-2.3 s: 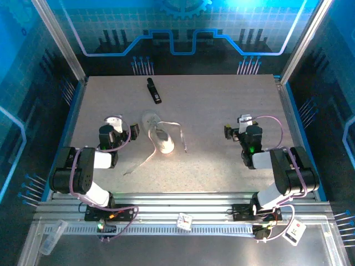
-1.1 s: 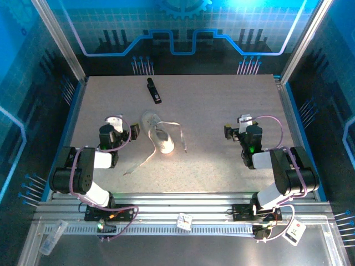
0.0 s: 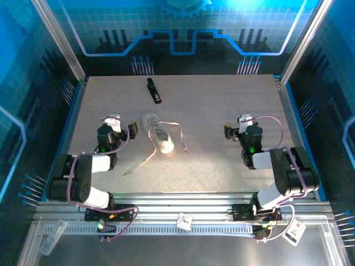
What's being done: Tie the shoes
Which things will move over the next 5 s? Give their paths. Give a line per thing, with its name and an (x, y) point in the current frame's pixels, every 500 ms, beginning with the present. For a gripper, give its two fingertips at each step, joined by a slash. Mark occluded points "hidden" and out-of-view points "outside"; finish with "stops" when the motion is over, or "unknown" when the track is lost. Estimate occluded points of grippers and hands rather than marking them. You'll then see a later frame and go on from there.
white sneaker: (158, 132) (158, 132) (164, 133) (170, 136) (174, 139) stops
white shoelace: (157, 142) (157, 142) (160, 143) (163, 144) (166, 145) (167, 145) (167, 145) (168, 144) (168, 143) (170, 137) (175, 127)
robot's left gripper: (115, 122)/(133, 122) (115, 120)/(132, 117) (137, 126)/(146, 120) (161, 132)/(167, 128) (147, 133)/(158, 131) (138, 148)/(152, 150) (138, 154)/(149, 156) (140, 151)/(145, 152) (145, 157)/(153, 162) (141, 152)/(141, 152) (156, 116)/(156, 116)
robot's right gripper: (229, 124)/(248, 122) (207, 109)/(222, 102) (168, 134)/(177, 127) (171, 141)/(174, 139) (189, 133)/(196, 132) (194, 140)/(203, 139) (192, 138)/(198, 137) (196, 135)/(196, 135) (197, 131)/(197, 131) (200, 129)/(200, 129) (201, 131)/(201, 131)

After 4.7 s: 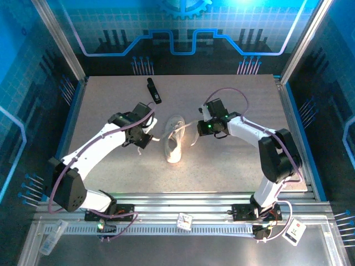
white shoelace: (171, 134) (178, 127) (185, 127) (185, 127) (183, 121) (184, 125) (183, 125) (178, 123) (177, 121) (178, 123) (170, 123)
robot's left gripper: (142, 141)/(142, 141) (165, 107)/(165, 107) (184, 107)/(184, 107) (181, 100)/(190, 106) (157, 116)/(167, 119) (174, 110)/(182, 115) (180, 116)/(180, 116) (158, 97)/(158, 97) (160, 92)/(160, 92) (166, 101)/(175, 104) (143, 120)/(153, 118)
robot's right gripper: (200, 130)/(200, 130) (203, 134)/(203, 134) (205, 137)/(205, 137) (207, 136)/(207, 136) (199, 108)/(200, 108) (204, 136)/(204, 136) (199, 136)/(199, 136) (198, 134)/(198, 134) (195, 130)/(195, 130) (196, 119)/(196, 119) (162, 116)/(165, 107)

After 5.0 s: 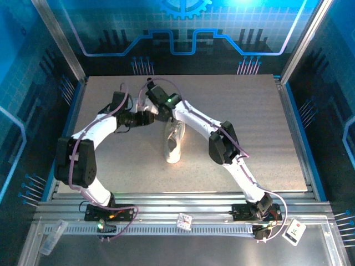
white shoelace: (170, 123) (172, 122) (175, 122) (175, 124) (175, 125) (175, 126) stops
robot's left gripper: (143, 121)/(153, 119) (139, 114)/(150, 114) (162, 104)/(171, 105) (164, 105)/(172, 107) (163, 111)/(168, 112) (156, 124)/(157, 124) (154, 128)/(154, 128) (156, 124)/(157, 125) (152, 123)/(156, 124) (147, 127)/(154, 124) (147, 129)/(153, 125)
robot's right gripper: (162, 116)/(165, 107) (170, 112)/(176, 103) (176, 123)/(183, 117) (179, 125)/(182, 122) (181, 126)/(181, 126) (182, 127)/(182, 127) (182, 132)/(188, 129) (178, 142)/(184, 141) (176, 144)/(182, 142) (174, 146)/(181, 144) (174, 146)/(180, 144)

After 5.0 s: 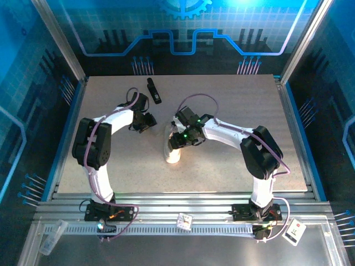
robot's left gripper: (147, 129)/(153, 125) (153, 128)/(153, 128) (157, 129)/(157, 129) (162, 131)/(162, 131) (166, 142)/(166, 142) (166, 143)/(166, 143) (168, 145)/(168, 145) (169, 142)/(169, 142) (171, 141)/(171, 141) stops
robot's right gripper: (174, 146)/(180, 144) (176, 146)/(178, 145) (184, 146)/(184, 146) (188, 147)/(190, 146) (185, 137)/(187, 137) (176, 136)/(178, 135) (174, 133)/(177, 132) stops

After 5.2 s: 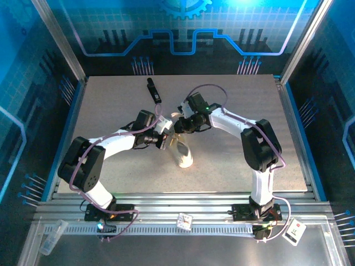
robot's left gripper: (172, 141)/(172, 141) (172, 141)/(172, 141) (168, 136)/(174, 139) (165, 127)/(173, 134) (178, 130)/(182, 133) (179, 122)/(179, 122) (181, 120)/(181, 120) (175, 128)/(175, 128) (172, 146)/(172, 146) (171, 147)/(171, 147) (162, 144)/(162, 144)
robot's right gripper: (175, 132)/(178, 132) (174, 134)/(176, 134) (176, 129)/(176, 129) (181, 123)/(181, 123) (181, 124)/(181, 124) (183, 133)/(190, 131) (179, 131)/(185, 129) (186, 124)/(194, 123) (171, 123)/(180, 122) (173, 126)/(175, 125) (181, 122)/(181, 122)

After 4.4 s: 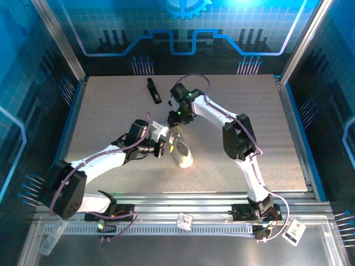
white sneaker: (177, 142) (177, 143) (177, 143) (177, 144) (177, 145) (174, 147) (174, 147) (174, 147) (174, 147) (180, 145) (186, 142)
white shoelace: (174, 133) (173, 134) (172, 136) (169, 138) (167, 140) (168, 142) (168, 142) (169, 144) (172, 144) (174, 142) (176, 140)
robot's left gripper: (172, 147)/(172, 147) (164, 143)/(164, 143) (151, 149)/(151, 149) (132, 157)/(132, 157) (124, 165)/(124, 165) (123, 168)/(123, 168) (127, 168)/(127, 168) (129, 164)/(135, 161) (164, 162)/(168, 161) (170, 151)/(178, 151) (160, 136)/(169, 142)
robot's right gripper: (172, 126)/(177, 125) (177, 124)/(177, 124) (187, 122)/(187, 122) (194, 126)/(194, 126) (198, 129)/(198, 129) (205, 131)/(205, 131) (207, 132)/(207, 132) (194, 140)/(196, 139) (186, 155)/(188, 154) (192, 152)/(194, 151) (203, 143)/(207, 143)

